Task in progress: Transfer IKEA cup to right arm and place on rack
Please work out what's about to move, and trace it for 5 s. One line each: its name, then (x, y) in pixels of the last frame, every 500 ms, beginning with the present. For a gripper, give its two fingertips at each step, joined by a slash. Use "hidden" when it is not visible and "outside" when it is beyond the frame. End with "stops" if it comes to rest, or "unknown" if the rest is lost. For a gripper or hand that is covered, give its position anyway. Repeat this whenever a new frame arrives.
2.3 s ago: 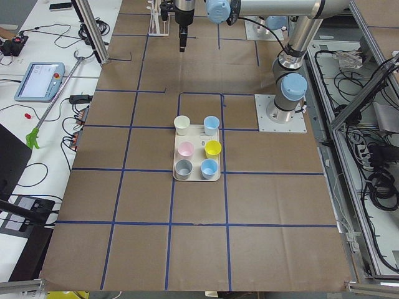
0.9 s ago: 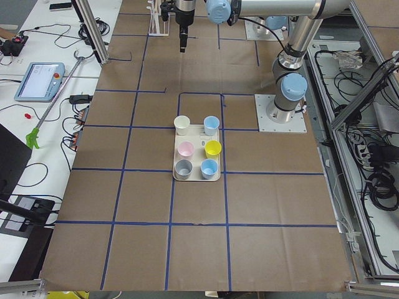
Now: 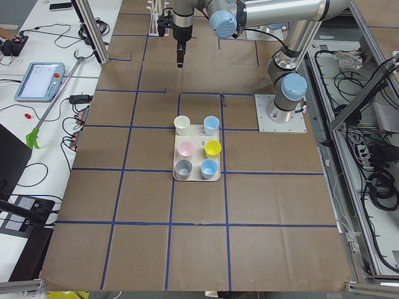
cream plastic cup: (182, 126) (182, 126) (182, 126) (182, 126) (182, 126) (182, 126) (182, 126) (181, 124) (176, 114) (171, 103) (159, 89)
robot's left gripper: (180, 67)/(182, 54) (187, 97)/(189, 83) (188, 109)/(188, 94) (182, 116)/(182, 101) (182, 122)/(182, 108) (186, 126)/(185, 112) (186, 127)/(185, 114) (183, 123)/(183, 119) (179, 115)/(179, 115) (173, 97)/(173, 97) (160, 81)/(160, 81)
robot's right gripper: outside outside outside (194, 1)/outside (194, 1)/outside (194, 1)/outside (194, 1)/outside (194, 1)/outside (193, 1)/outside (182, 3)/outside (175, 5)/(180, 5)

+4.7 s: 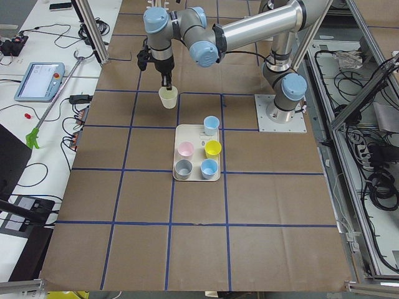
cream plastic cup: (168, 98) (152, 83) (148, 67) (152, 51) (156, 39) (159, 36) (163, 33) stops
robot's left gripper: (170, 90)/(170, 89) (153, 76)/(153, 75) (145, 63)/(146, 63) (153, 45)/(153, 45) (165, 34)/(165, 34) (168, 31)/(169, 31) stops
robot's right gripper: (178, 4)/outside (174, 6)/(180, 9) (175, 6)/(184, 16) (176, 4)/(186, 17) (179, 7)/(189, 19) (180, 12)/(190, 23) (175, 11)/(185, 22) (174, 15)/(183, 26) (168, 17)/(178, 27) (166, 18)/(175, 28) (163, 19)/(174, 29)

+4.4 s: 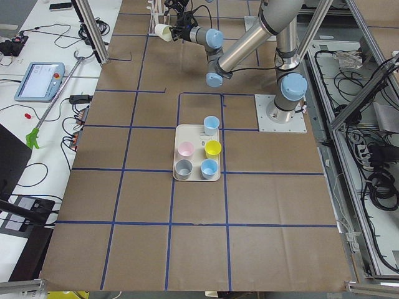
robot's right gripper: (166, 18)/(176, 28) (164, 19)/(174, 29) (162, 18)/(172, 28) (162, 18)/(172, 29) (163, 23)/(172, 34) (163, 25)/(172, 36) (160, 28)/(170, 39) stops

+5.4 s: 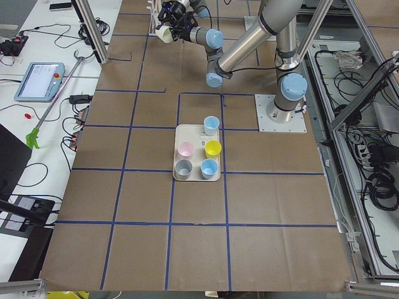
cream plastic cup: (164, 34) (164, 33) (162, 30) (154, 20) (146, 10) (143, 5) (142, 2) (141, 0) (143, 2) (144, 3) (146, 4)
robot's left gripper: (170, 30)/(171, 29) (167, 32)/(170, 28) (164, 35)/(170, 28) (163, 42)/(170, 33) (156, 52)/(162, 40) (153, 64)/(156, 48) (166, 59)/(166, 46) (185, 55)/(185, 44) (190, 55)/(189, 42) (199, 78)/(197, 65) (210, 97)/(207, 82)
robot's right gripper: (159, 32)/(166, 40) (159, 31)/(166, 39) (157, 29)/(164, 38) (148, 16)/(153, 24) (142, 7)/(144, 11) outside outside outside (141, 1)/outside (142, 3)/outside (143, 4)/outside

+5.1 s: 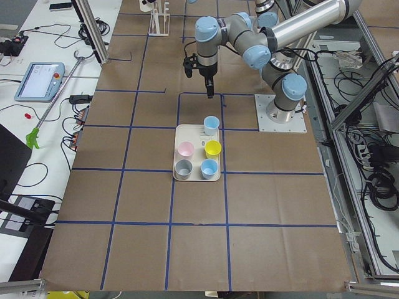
cream plastic cup: (146, 4) (147, 8) (149, 11) stops
light blue plastic cup: (211, 126) (211, 126) (211, 126) (211, 126) (211, 126) (208, 119) (204, 110) (199, 101) (181, 89) (153, 76) (152, 63)
robot's left gripper: (210, 98)/(208, 83) (207, 108)/(206, 93) (208, 119)/(207, 105) (212, 124)/(211, 110) (211, 128)/(210, 115) (210, 124)/(210, 120) (208, 118)/(208, 118) (201, 98)/(201, 98) (188, 89)/(188, 88) (155, 73)/(155, 72) (145, 55)/(145, 54)
robot's right gripper: (143, 4)/outside (144, 5)/(144, 0) (145, 5)/outside (144, 1)/outside outside outside (154, 2)/(158, 11) stops

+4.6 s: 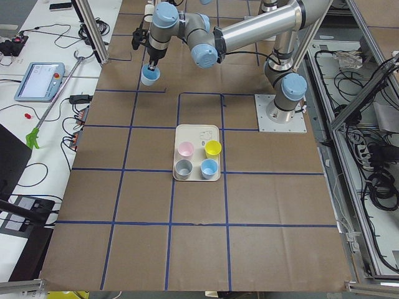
light blue plastic cup: (150, 75) (152, 61) (154, 48) (156, 35) stops
robot's left gripper: (152, 70)/(152, 70) (146, 54)/(146, 53) (155, 39)/(155, 39) (161, 30)/(161, 30) stops
robot's right gripper: outside/(160, 12) (153, 1)/(160, 13) (153, 3)/(160, 15) (157, 10)/(164, 22) (161, 18)/(168, 29) (162, 23)/(170, 35) (157, 19)/(166, 31) (155, 19)/(164, 31) (156, 24)/(165, 36) (154, 25)/(164, 36) (152, 26)/(162, 37)

